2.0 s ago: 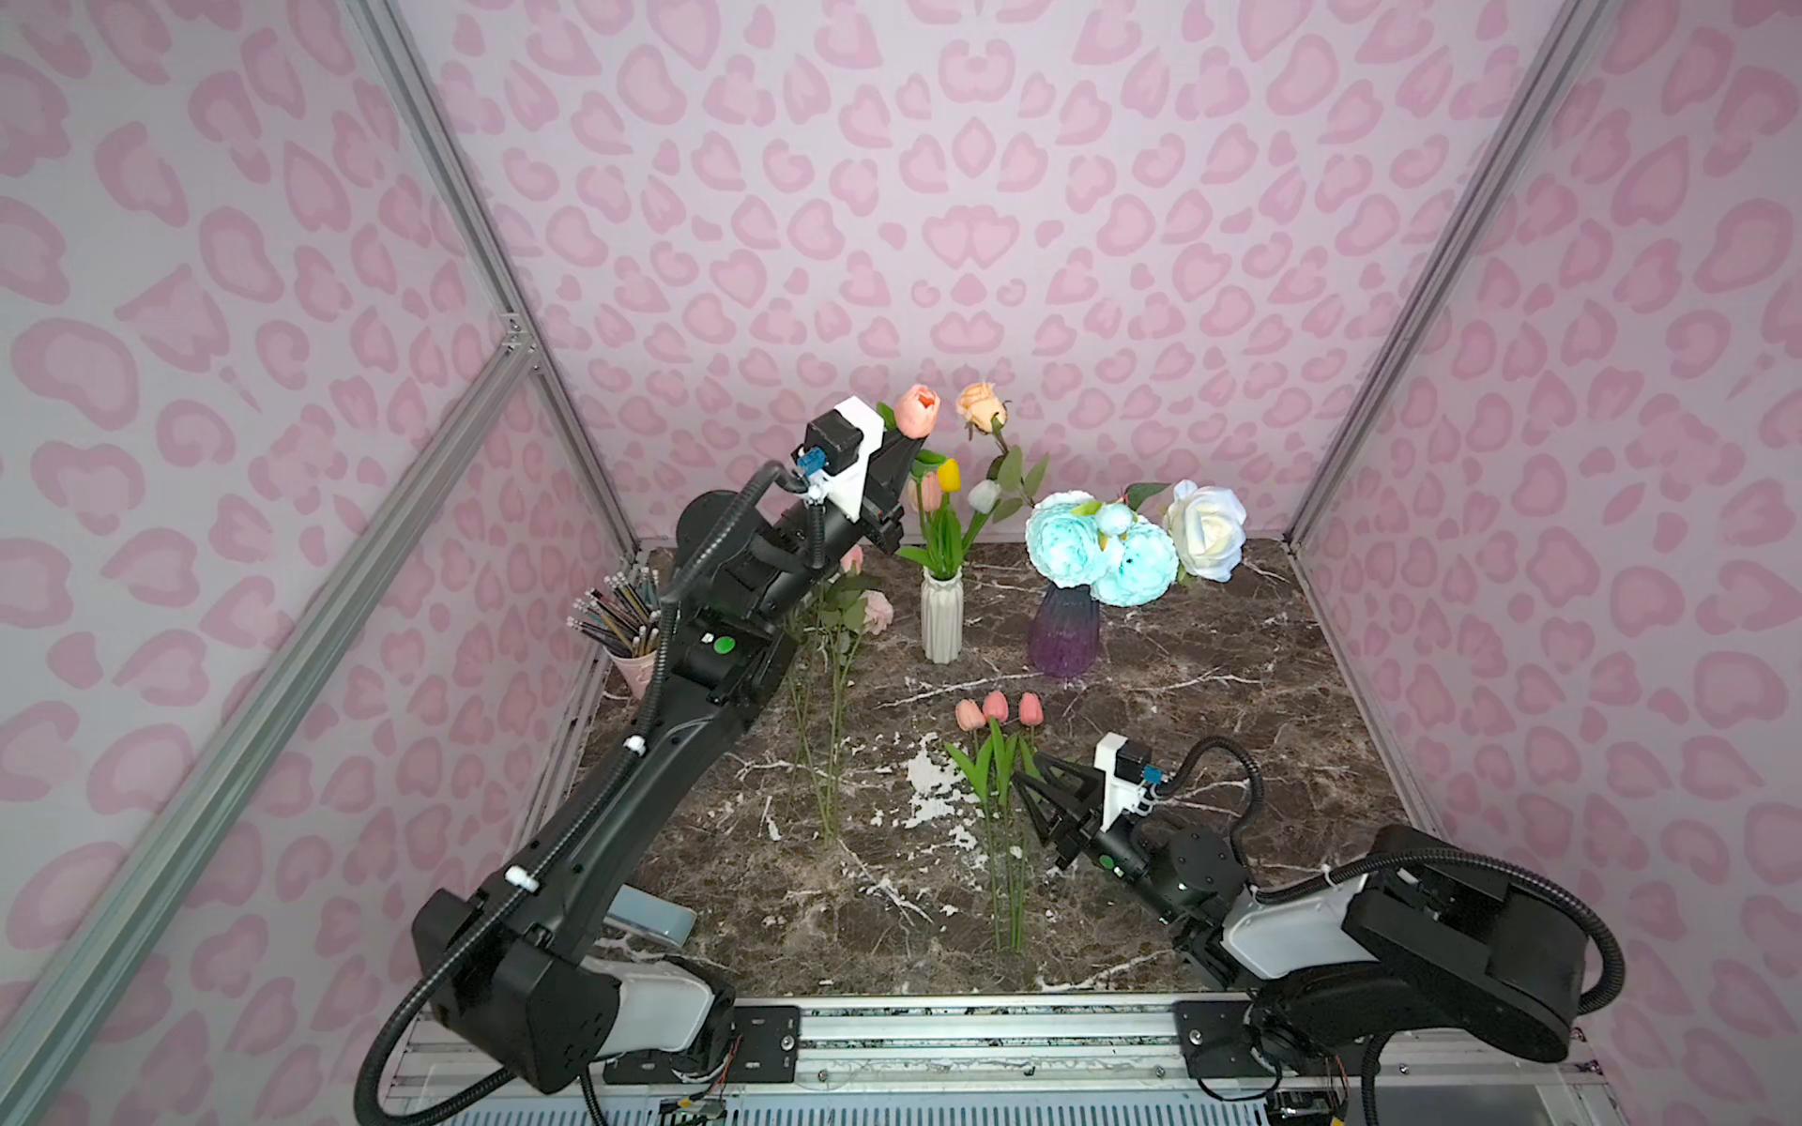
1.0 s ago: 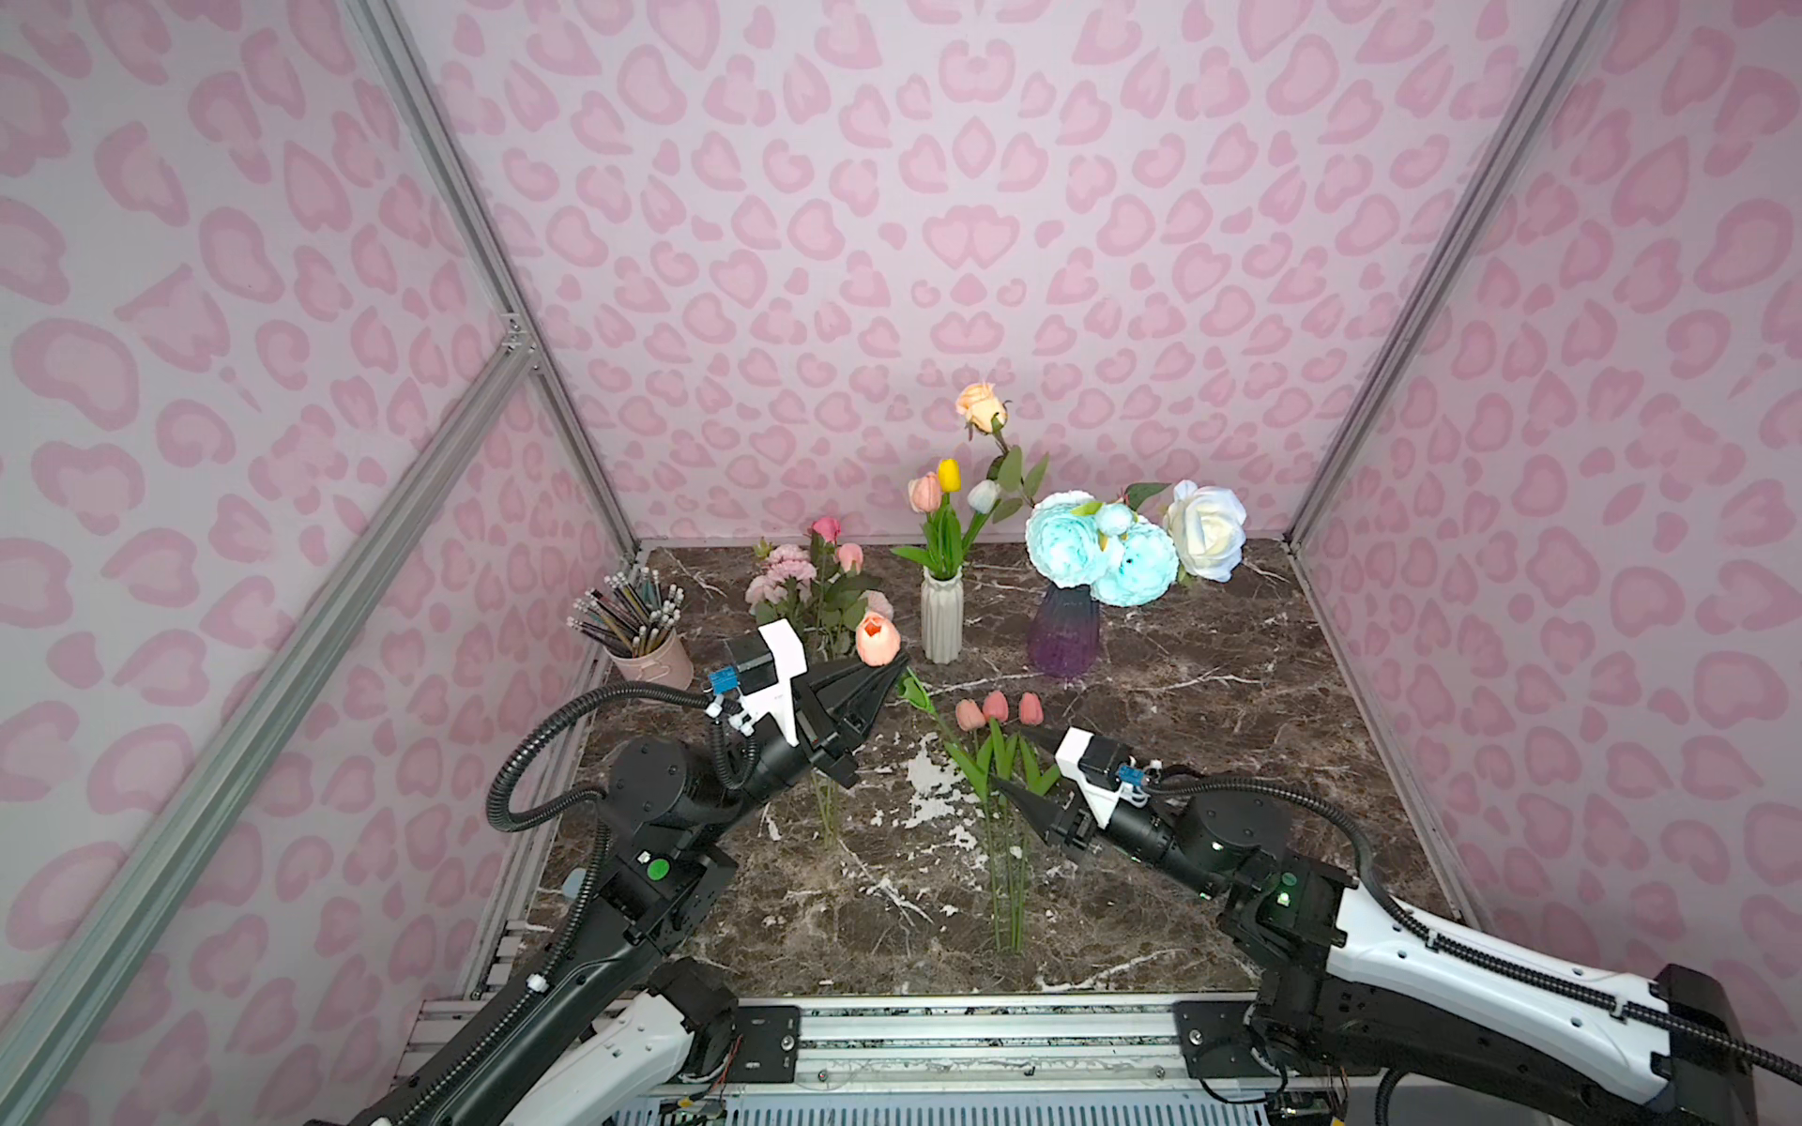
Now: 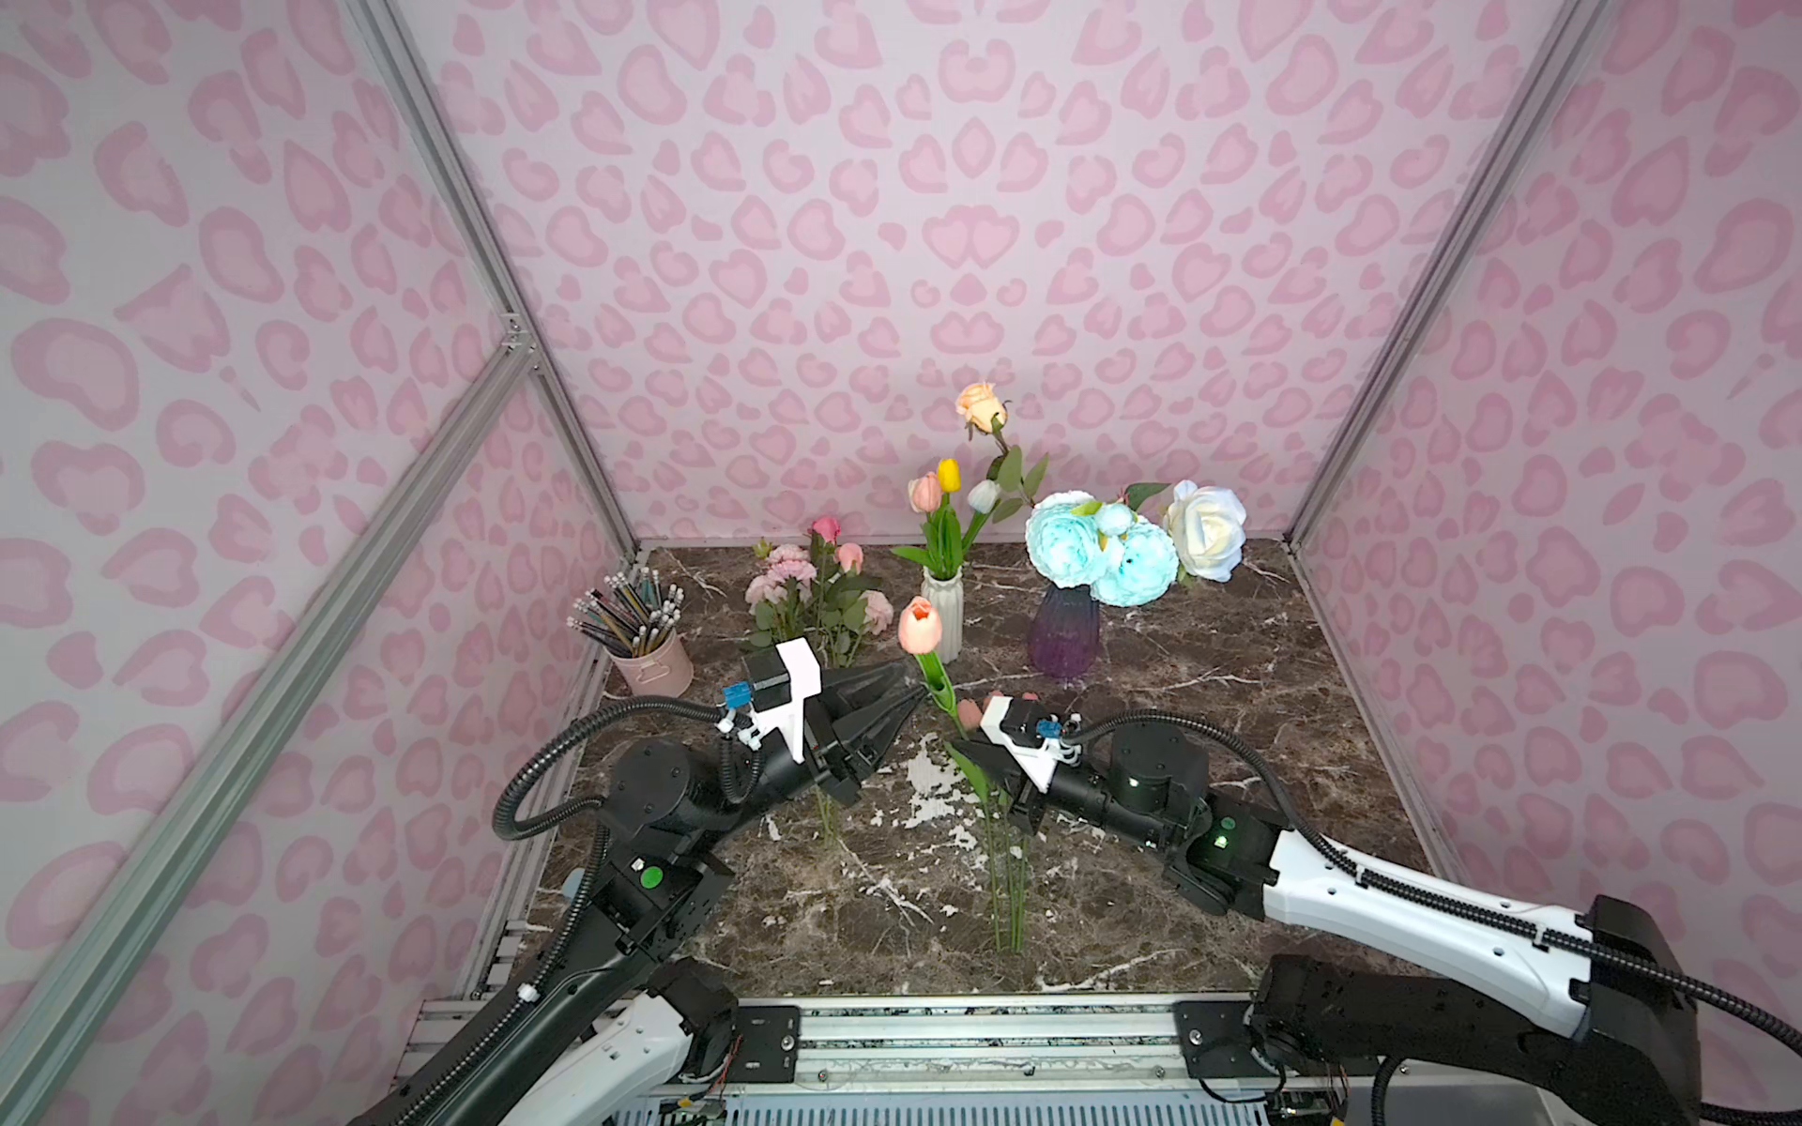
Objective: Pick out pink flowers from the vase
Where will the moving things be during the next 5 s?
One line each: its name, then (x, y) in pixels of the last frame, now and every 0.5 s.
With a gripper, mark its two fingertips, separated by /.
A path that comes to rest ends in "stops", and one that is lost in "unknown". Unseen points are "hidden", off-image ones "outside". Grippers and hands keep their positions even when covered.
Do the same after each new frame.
pink tulip: (943, 692) (994, 718) (1045, 744) (1059, 763) (1031, 769) (1017, 774) stops
robot's left gripper: (909, 663)/(925, 688) (859, 674)/(901, 706) (843, 675)/(888, 700) (844, 678)/(889, 703) (843, 678)/(888, 703) (843, 678)/(887, 703) (863, 662)/(908, 688) (897, 561)/(932, 577) (911, 530)/(943, 544) (914, 509)/(936, 517) (923, 510)/(927, 512)
robot's right gripper: (953, 742)/(954, 740) (1003, 789)/(1004, 788) (1064, 827)/(1065, 828) (1055, 846)/(1055, 846) (1022, 849)/(1023, 849) (1013, 850)/(1024, 851) (1023, 775)/(1040, 773) (979, 784)/(994, 779) (960, 789)/(968, 784) (981, 772)/(986, 771) (979, 770)/(984, 770)

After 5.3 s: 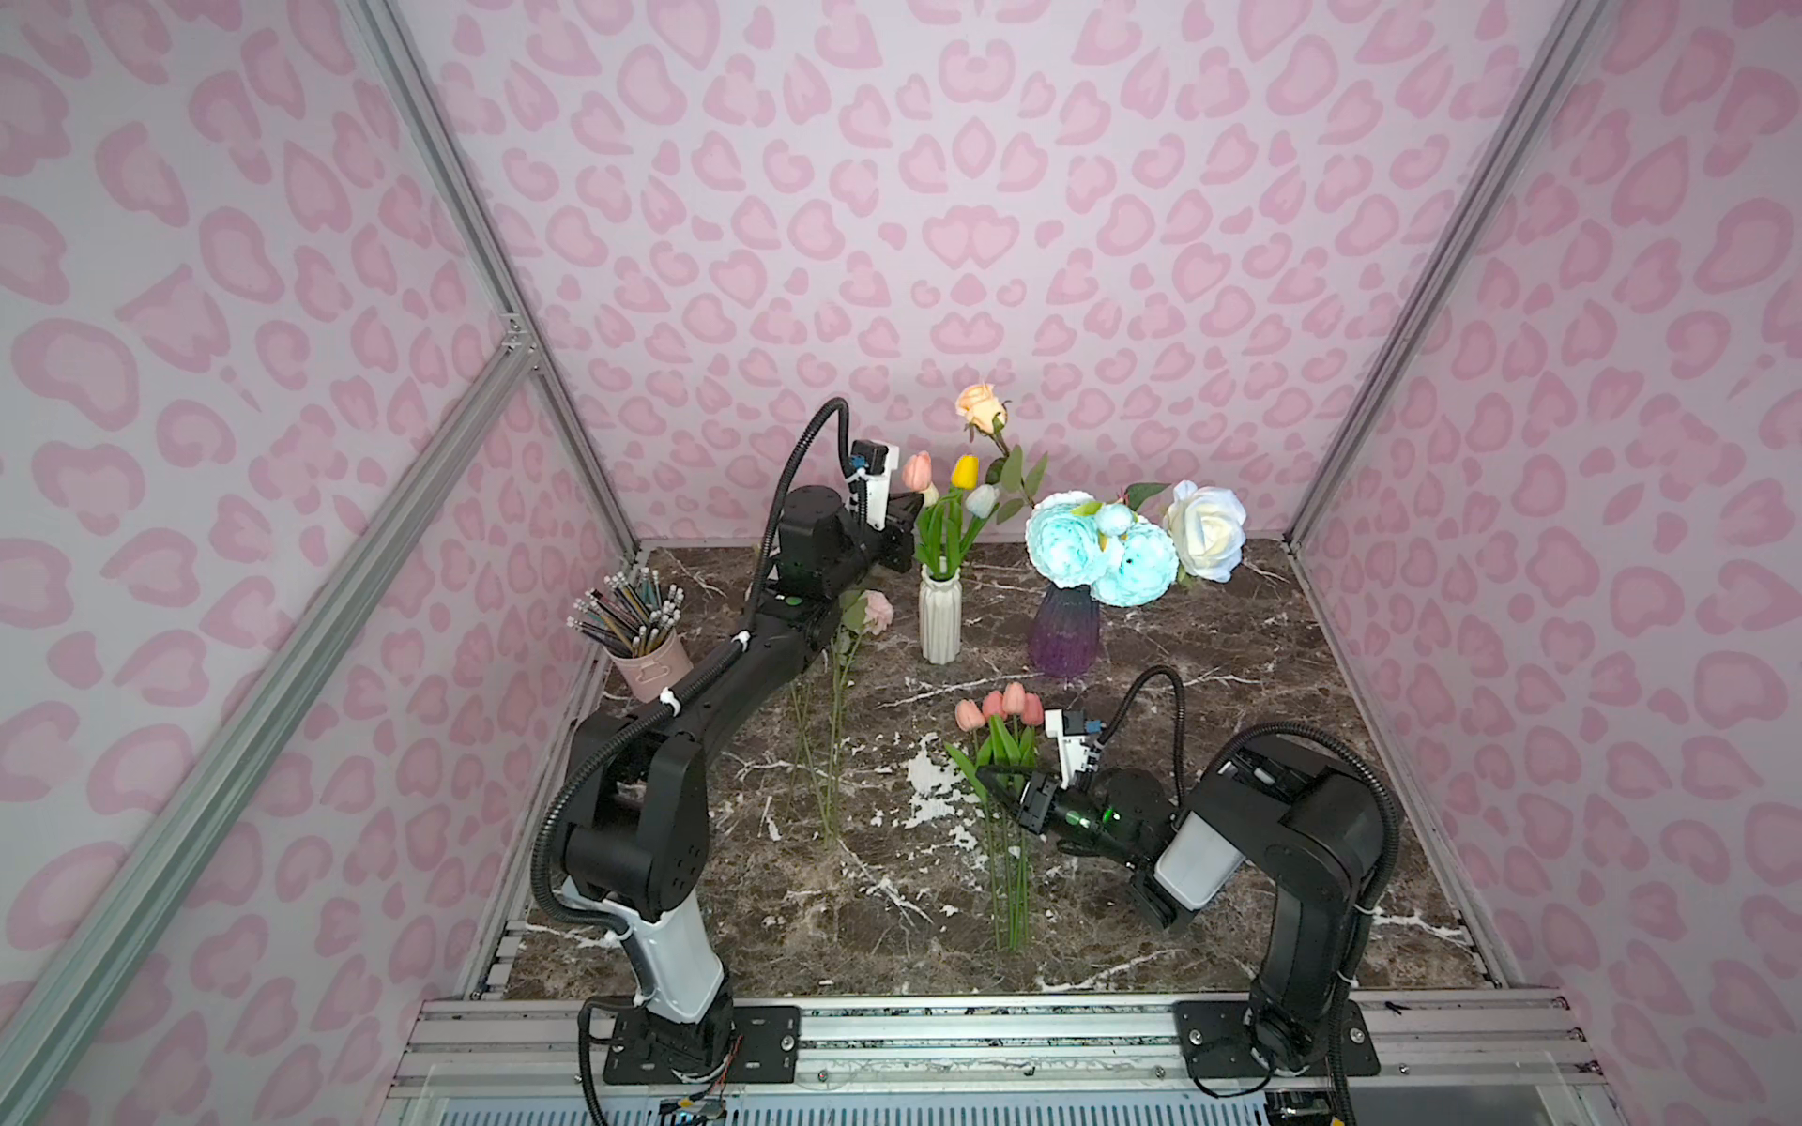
pink tulip: (932, 532) (921, 512) (926, 515) (888, 487) (879, 524) (921, 612) (947, 656) (951, 656) (970, 683) (979, 720) (984, 758)
robot's left gripper: (918, 496)/(923, 497) (909, 476)/(914, 477) (916, 480)/(921, 482) (874, 434)/(877, 435) (848, 489)/(852, 491) (907, 605)/(909, 608) (930, 635)/(932, 637) (931, 636)/(943, 649) (890, 664)/(924, 692) (873, 690)/(910, 715) (874, 692)/(911, 719)
robot's right gripper: (979, 770)/(983, 770) (979, 770)/(984, 770) (979, 770)/(984, 769) (977, 765)/(982, 760) (984, 736)/(995, 721) (973, 739)/(994, 706) (968, 714)/(976, 703) (965, 713)/(966, 712) (982, 754)/(982, 753) (981, 824)/(982, 824) (987, 835)/(988, 834)

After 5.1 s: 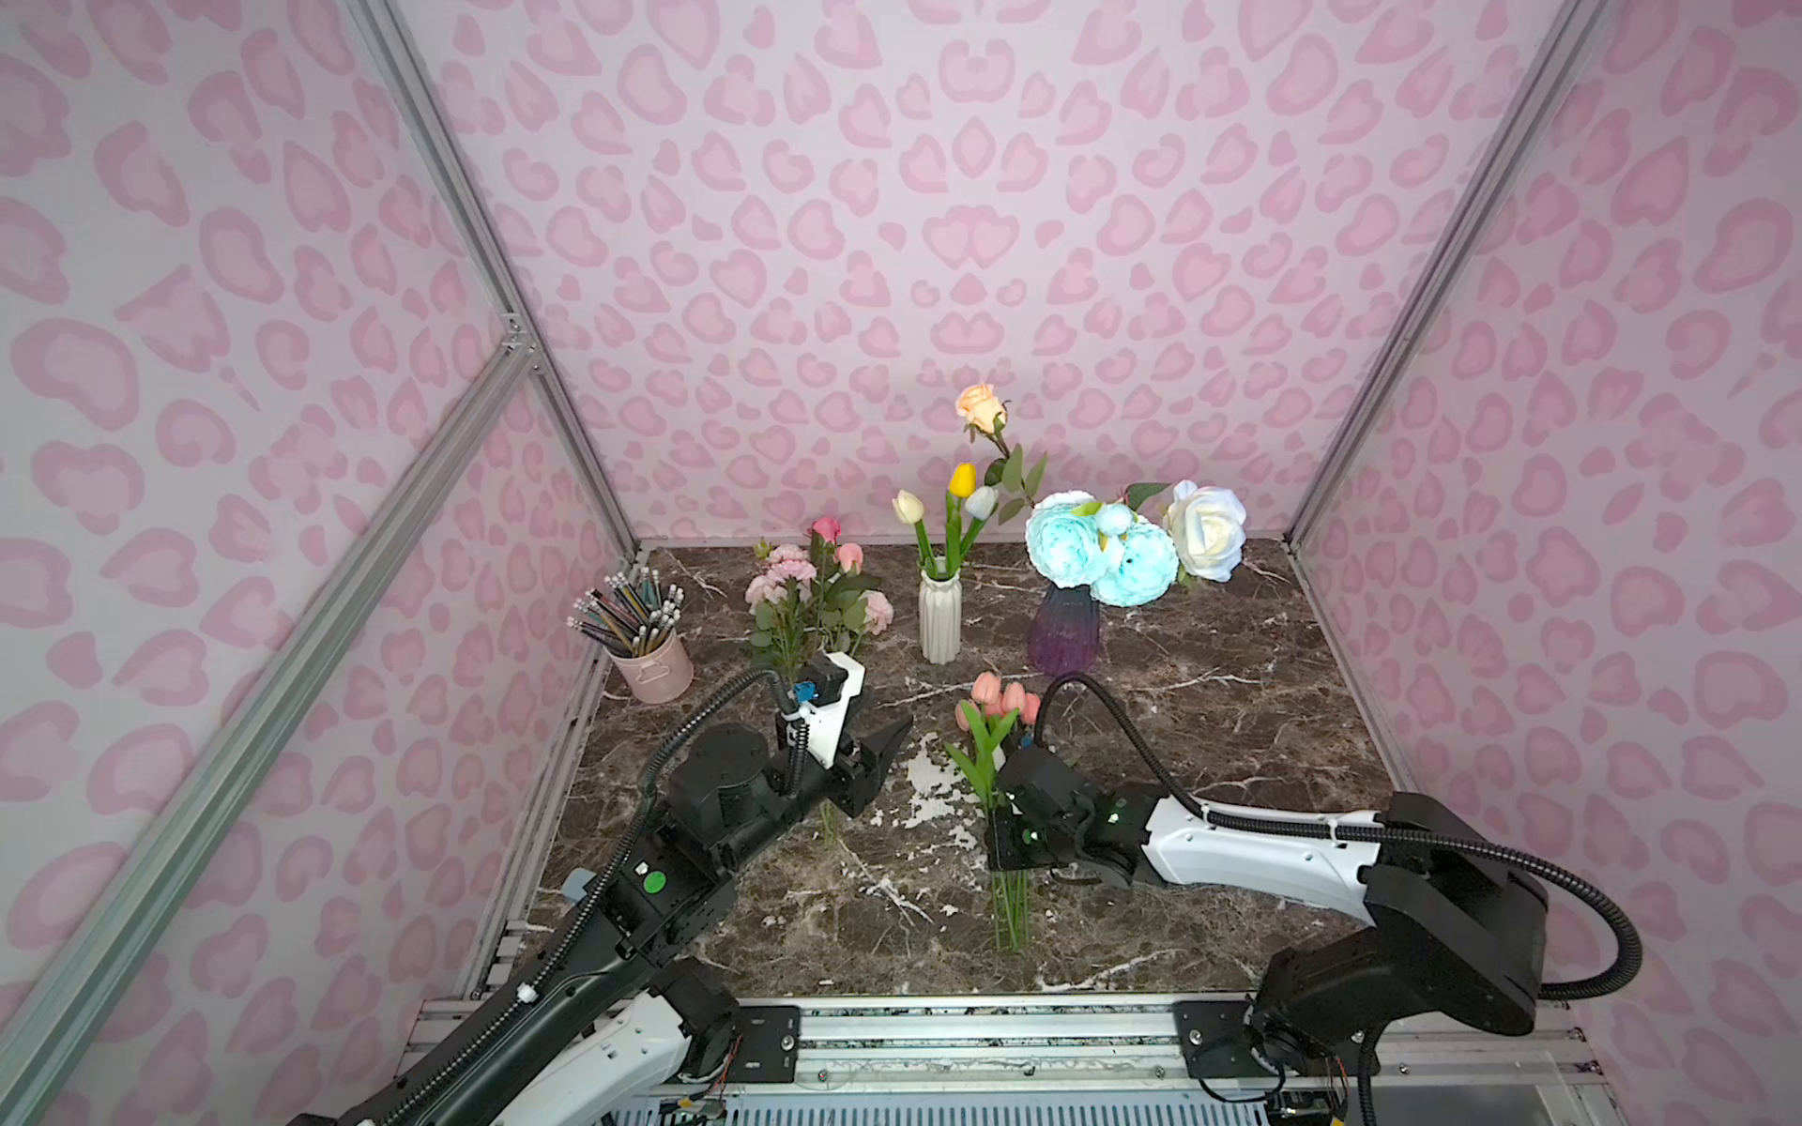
robot's left gripper: (873, 691)/(910, 718) (871, 692)/(909, 719) (870, 692)/(908, 720) (866, 688)/(932, 738) (838, 670)/(906, 718) (701, 701)/(772, 703) (728, 698)/(792, 703) stops
robot's right gripper: (987, 838)/(988, 838) (997, 840)/(1000, 840) (985, 834)/(996, 834) (978, 786)/(1038, 774) (1116, 744)/(1191, 720) (1193, 702)/(1277, 703) (1218, 709)/(1293, 721) (1193, 674)/(1264, 680) stops

